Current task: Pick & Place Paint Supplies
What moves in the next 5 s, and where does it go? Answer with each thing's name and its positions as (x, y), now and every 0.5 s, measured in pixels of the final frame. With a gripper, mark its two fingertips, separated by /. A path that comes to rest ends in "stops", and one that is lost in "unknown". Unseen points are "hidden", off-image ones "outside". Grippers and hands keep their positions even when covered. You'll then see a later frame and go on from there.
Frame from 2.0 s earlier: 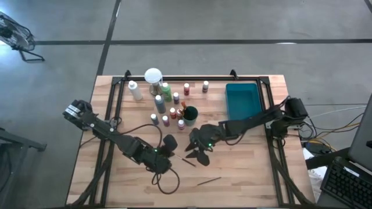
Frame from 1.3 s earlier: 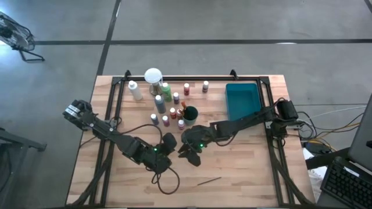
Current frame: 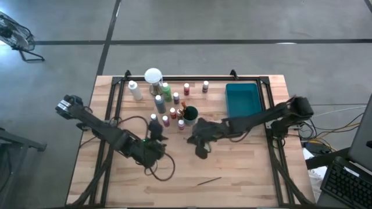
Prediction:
thin paintbrush: (192, 143) (191, 117) (187, 114) (186, 114) stops
robot's left gripper: (168, 138)/(167, 144) (169, 136)/(170, 144) (168, 135)/(170, 143) (169, 135)/(170, 143) (169, 134)/(171, 142) (169, 134)/(171, 142) (169, 134)/(171, 142) (174, 147)/(174, 155) (185, 164)/(185, 172) (176, 156)/(176, 164) (169, 147)/(169, 155)
robot's right gripper: (187, 142)/(187, 141) (190, 112)/(190, 111) (185, 108)/(185, 108) (185, 108)/(185, 107) (184, 109)/(184, 108) (183, 110)/(184, 109) (183, 110)/(184, 107) (202, 124)/(203, 123) (207, 143)/(207, 143) (199, 175)/(199, 173) (192, 190)/(191, 183)

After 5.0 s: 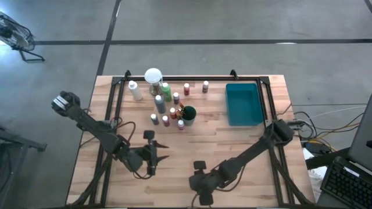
thin paintbrush: hidden hidden hidden hidden hidden hidden hidden (194, 126) (189, 112) (188, 106) (185, 111)
robot's right gripper: (192, 190)/(191, 183) (191, 191)/(191, 186) (190, 192)/(190, 187) (190, 189)/(189, 186) (189, 185)/(189, 184) (188, 175)/(188, 175) (190, 149)/(190, 149) (192, 122)/(192, 122) (187, 104)/(187, 104) (186, 99)/(186, 99) (181, 106)/(181, 106)

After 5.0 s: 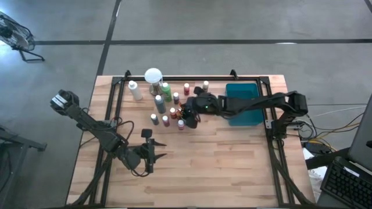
robot's left gripper: (166, 145)/(167, 153) (166, 145)/(167, 153) (166, 145)/(167, 153) (165, 143)/(166, 151) (149, 119)/(154, 125) (139, 103)/(145, 108) (136, 97)/(143, 102) (131, 93)/(137, 97) stops
robot's right gripper: (181, 106)/(181, 106) (182, 108)/(182, 108) (183, 109)/(183, 109) (190, 109)/(191, 104) (205, 97)/(207, 90) (214, 92)/(218, 85) (208, 86)/(212, 78) (206, 80)/(209, 74) (210, 84)/(213, 77) (209, 84)/(211, 77) (207, 86)/(208, 79)

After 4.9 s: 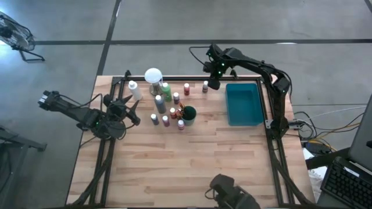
small dark paint bottle with white cap: (205, 87) (205, 87) (205, 87) (205, 87) (205, 87) (205, 87) (205, 87) (205, 87) (206, 87) (207, 87) (214, 87)

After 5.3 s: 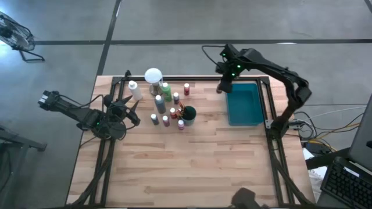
small dark paint bottle with white cap: (220, 88) (234, 89) (236, 90) (239, 89) (243, 90) (243, 91) (243, 92) stops
robot's right gripper: (219, 85)/(220, 82) (235, 87)/(237, 84) (234, 87)/(236, 84) (239, 87)/(241, 85) (243, 85)/(246, 83) (243, 86)/(246, 84) (242, 87)/(245, 85) (241, 87)/(245, 86) (241, 88)/(244, 86) stops

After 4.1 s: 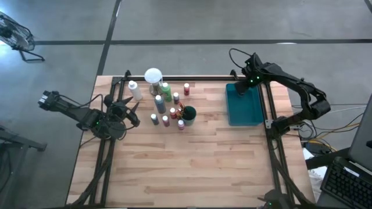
small dark paint bottle with white cap: (241, 92) (240, 92) (240, 92) (239, 93) (236, 93) (231, 92) hidden hidden hidden hidden hidden
teal plastic bin: (244, 104) (244, 104) (244, 104) (244, 104) (244, 104) (243, 104) (239, 103) (234, 103) (229, 102) stops
robot's right gripper: (241, 87)/(244, 86) (240, 88)/(243, 87) (239, 89)/(241, 87) (239, 90)/(241, 88) (236, 90)/(239, 89) (230, 88)/(233, 87) (220, 87)/(223, 85) (209, 89)/(211, 86) (215, 88)/(217, 86) (222, 84)/(224, 82) (221, 83)/(224, 81)

